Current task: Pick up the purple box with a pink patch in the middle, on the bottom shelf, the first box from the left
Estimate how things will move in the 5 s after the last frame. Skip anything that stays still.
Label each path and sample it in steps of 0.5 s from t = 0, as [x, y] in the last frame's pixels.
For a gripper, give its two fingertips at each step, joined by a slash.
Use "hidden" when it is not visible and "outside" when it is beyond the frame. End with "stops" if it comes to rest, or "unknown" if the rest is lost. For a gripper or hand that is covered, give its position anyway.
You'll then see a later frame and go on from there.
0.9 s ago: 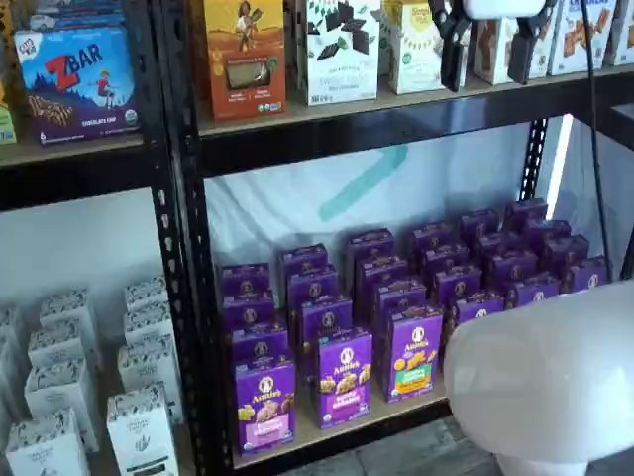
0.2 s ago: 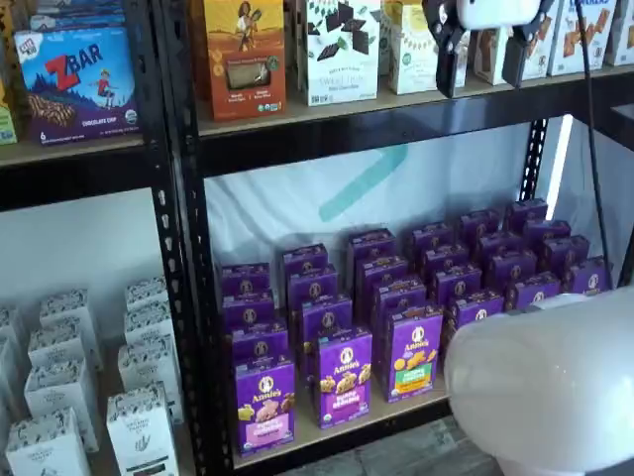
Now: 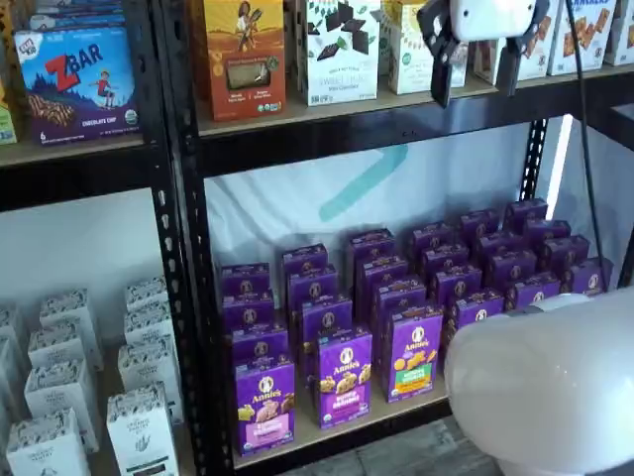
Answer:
white gripper with black fingers: [443, 107]/[509, 97] [422, 153]/[485, 145] [396, 208]/[456, 202] [374, 256]/[430, 250] [362, 297]/[416, 290] [358, 335]/[410, 326] [353, 362]/[402, 352] [345, 374]/[393, 364] [338, 387]/[383, 377] [323, 376]/[366, 366] [309, 365]/[349, 356]

